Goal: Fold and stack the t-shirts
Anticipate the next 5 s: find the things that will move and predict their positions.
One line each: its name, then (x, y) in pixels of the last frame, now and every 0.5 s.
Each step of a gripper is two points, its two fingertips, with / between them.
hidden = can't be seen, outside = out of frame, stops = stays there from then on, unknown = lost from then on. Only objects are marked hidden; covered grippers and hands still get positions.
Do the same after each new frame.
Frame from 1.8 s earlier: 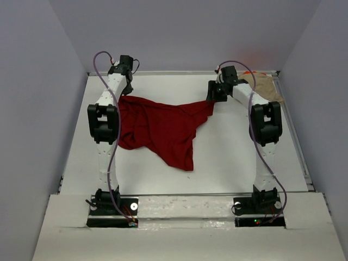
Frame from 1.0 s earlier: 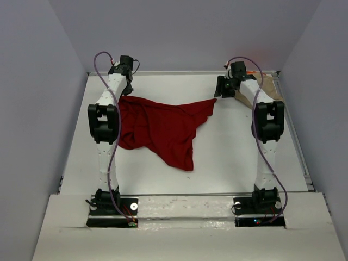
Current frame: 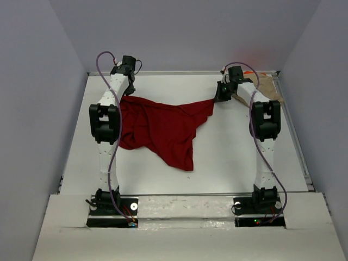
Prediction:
robot's left gripper: (123, 96)/(126, 95) (124, 98)/(127, 98) (132, 97)/(139, 96) (139, 92)/(149, 92) (162, 90)/(169, 91) (172, 93)/(175, 93) (188, 110)/(191, 111) (173, 104)/(177, 105) (148, 92)/(152, 92) (147, 95)/(152, 95) (146, 92)/(151, 92)
robot's right gripper: (213, 101)/(213, 101) (204, 98)/(204, 98) (214, 85)/(214, 85) (209, 92)/(216, 92) (207, 83)/(223, 81) (209, 91)/(219, 90) (207, 96)/(219, 95) (196, 121)/(196, 121) (188, 128)/(188, 128) (181, 135)/(181, 135) (183, 140)/(183, 140)

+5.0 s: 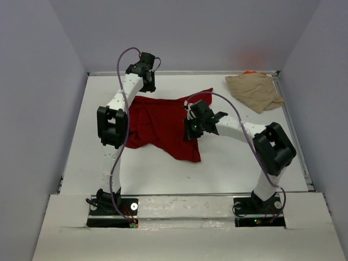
red t-shirt: (163, 123) (164, 124) (164, 126) (164, 126) (164, 126) (164, 126) (164, 126) (170, 132) (176, 138) stops
robot's right gripper: (183, 140)/(183, 140) (175, 141)/(175, 141) (181, 144)/(181, 144) (199, 147)/(199, 147) (186, 131)/(186, 131) (169, 137)/(174, 134) (174, 136)/(174, 136) (179, 143)/(179, 143) (195, 158)/(195, 158) (186, 132)/(193, 129) (208, 105)/(212, 106)

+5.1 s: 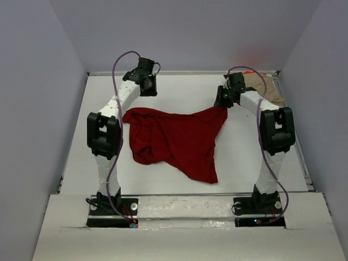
robot's left gripper: (149, 95)/(154, 95) (152, 100)/(156, 99) (151, 97)/(155, 96) (151, 94)/(155, 93) (151, 94)/(155, 93) (152, 94)/(156, 93) (151, 94)/(155, 93) (150, 95)/(154, 94) (140, 105)/(143, 105) (125, 118)/(129, 118) (127, 111)/(134, 110)
robot's right gripper: (213, 106)/(217, 106) (209, 102)/(212, 103) (222, 102)/(224, 103) (225, 107)/(227, 109) (223, 108)/(225, 110) (222, 104)/(224, 106) (223, 101)/(224, 102) (222, 104)/(222, 104) (217, 102)/(217, 102) stops

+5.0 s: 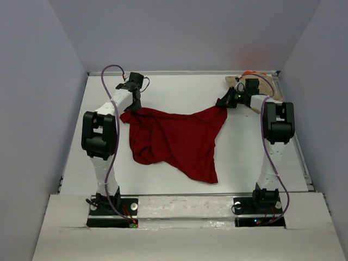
red t-shirt: (177, 140) (177, 140) (177, 140) (177, 140) (171, 133) (174, 128) (180, 119) (175, 119) (170, 138) (169, 132) (166, 121)
robot's left gripper: (127, 111)/(134, 110) (137, 110)/(144, 110) (135, 114)/(141, 113) (137, 113)/(137, 113) (134, 86)/(134, 86) (136, 86)/(136, 86) (134, 70)/(134, 70) (94, 87)/(94, 87) (109, 101)/(109, 101) (123, 86)/(123, 86) (124, 72)/(124, 72)
robot's right gripper: (216, 104)/(216, 104) (216, 104)/(216, 104) (215, 104)/(215, 104) (216, 104)/(216, 104) (218, 100)/(218, 100) (223, 80)/(223, 80) (233, 70)/(233, 70) (264, 80)/(264, 80) (261, 81)/(261, 81) (227, 76)/(227, 76) (214, 64)/(214, 64)

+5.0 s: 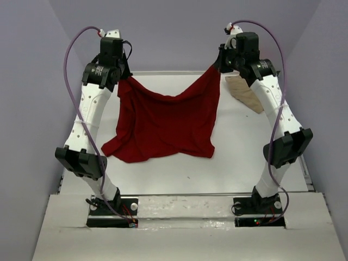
robot's left gripper: (124, 72)/(124, 72) (130, 76)/(130, 76) (128, 82)/(128, 82) (122, 86)/(122, 86) (110, 89)/(125, 83) (132, 91)/(150, 88) (142, 101)/(142, 101) (151, 108)/(151, 108) (153, 103)/(153, 103) (147, 110)/(153, 110) (135, 106)/(140, 106)
robot's right gripper: (214, 64)/(214, 64) (207, 69)/(207, 69) (215, 77)/(215, 77) (213, 89)/(213, 89) (208, 89)/(220, 89) (199, 99)/(199, 99) (205, 122)/(205, 122) (192, 112)/(192, 112) (186, 105)/(186, 105) (194, 113)/(194, 113) (208, 102)/(208, 102)

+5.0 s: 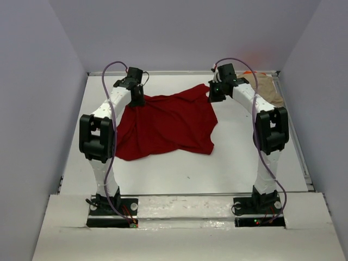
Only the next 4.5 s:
robot's left gripper: (135, 106)/(140, 106) (134, 108)/(140, 108) (141, 113)/(141, 113) (141, 116)/(141, 116) (141, 114)/(141, 114) (142, 111)/(142, 111) (146, 104)/(146, 104) (146, 104)/(146, 104) (146, 108)/(146, 108) (143, 107)/(149, 106)
robot's right gripper: (208, 102)/(208, 102) (210, 115)/(210, 115) (207, 116)/(207, 116) (206, 116)/(206, 116) (204, 117)/(204, 117) (206, 110)/(206, 110) (207, 103)/(207, 103) (208, 97)/(208, 97) (203, 113)/(203, 113) (202, 122)/(202, 122)

